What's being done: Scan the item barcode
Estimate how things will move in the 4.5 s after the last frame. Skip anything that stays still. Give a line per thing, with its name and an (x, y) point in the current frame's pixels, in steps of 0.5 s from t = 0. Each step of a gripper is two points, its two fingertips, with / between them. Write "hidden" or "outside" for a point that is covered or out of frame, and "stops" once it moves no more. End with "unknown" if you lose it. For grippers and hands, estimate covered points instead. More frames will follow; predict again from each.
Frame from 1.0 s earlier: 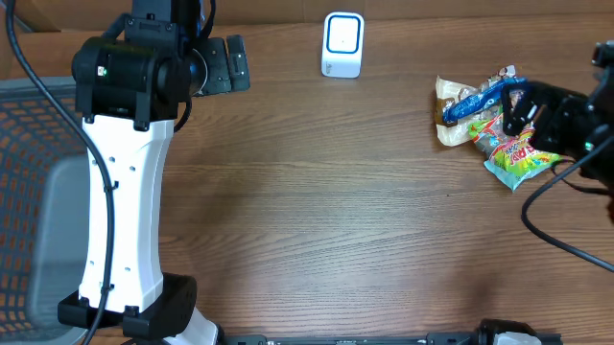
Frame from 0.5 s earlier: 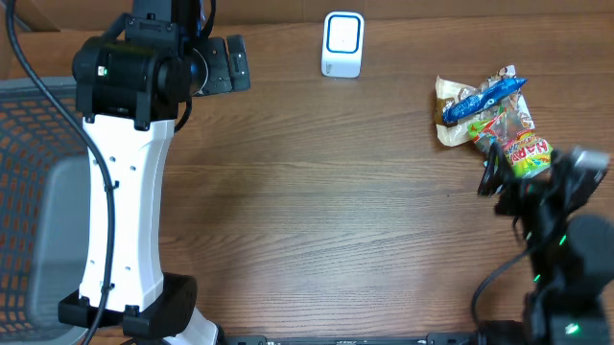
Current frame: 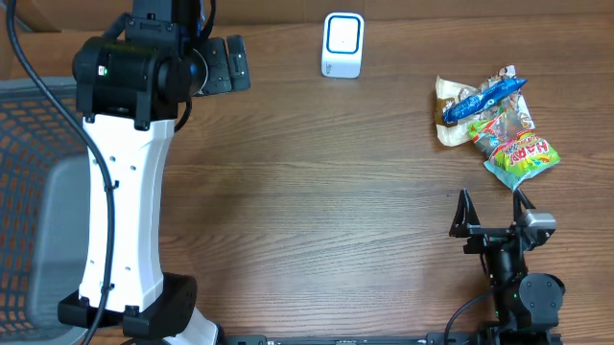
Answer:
robot's left gripper: (174, 77)/(236, 66) (174, 77)/(236, 66) (174, 77)/(236, 66) (171, 60)/(233, 48) (165, 112)/(227, 112) (178, 185)/(232, 192) (184, 201)/(236, 208) stops

